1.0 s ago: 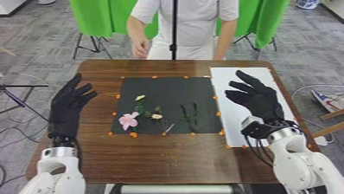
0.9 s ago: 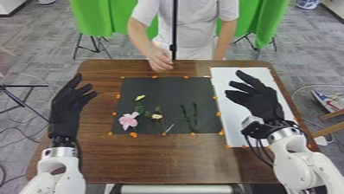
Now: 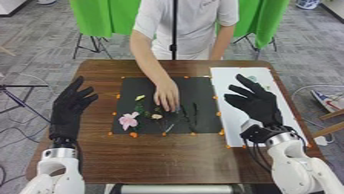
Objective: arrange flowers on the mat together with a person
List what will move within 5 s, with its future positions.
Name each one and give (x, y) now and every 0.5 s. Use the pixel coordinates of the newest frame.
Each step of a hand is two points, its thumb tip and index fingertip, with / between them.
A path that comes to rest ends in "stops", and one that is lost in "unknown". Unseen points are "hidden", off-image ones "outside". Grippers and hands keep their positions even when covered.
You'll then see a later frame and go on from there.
white flower: (268, 87) hidden hidden (268, 87) (268, 87) hidden hidden hidden (197, 54) hidden hidden
left robot hand: (97, 96)/(82, 77) (98, 96)/(83, 77) (99, 96)/(84, 77) (101, 95)/(85, 75) (102, 91)/(85, 71) (102, 89)/(85, 69) (103, 88)/(86, 69) (101, 90)/(84, 70) stops
right robot hand: (225, 96)/(237, 75) (231, 95)/(241, 74) (251, 93)/(253, 73) (277, 91)/(267, 81) (276, 87)/(265, 82) (271, 91)/(261, 92) (270, 93)/(263, 94) (253, 87)/(245, 83) (210, 78)/(202, 76) (195, 89)/(188, 88) (191, 100)/(184, 99)
human hand on the left: (177, 106)/(174, 111) (162, 71)/(158, 77) (154, 58)/(150, 61) outside outside outside outside outside outside outside outside

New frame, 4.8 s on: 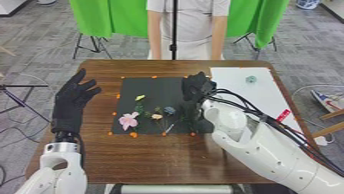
light teal flower: (251, 80) (251, 80) hidden hidden hidden (251, 80) (228, 95) (205, 109) stops
left robot hand: (100, 89)/(84, 70) (101, 91)/(84, 71) (100, 92)/(83, 72) (99, 93)/(82, 73) (99, 94)/(82, 75) stops
right robot hand: (191, 98)/(184, 98) (191, 102)/(183, 99) (205, 98)/(198, 86) (219, 93)/(213, 73) (228, 91)/(226, 64) (220, 101)/(227, 74) (217, 103)/(226, 77) (216, 104)/(225, 78) stops
human hand on the left: outside outside outside outside (183, 60)/(180, 65) (243, 76)/(239, 80) (234, 86)/(229, 89) (207, 85)/(201, 87) (182, 51)/(178, 56) outside outside

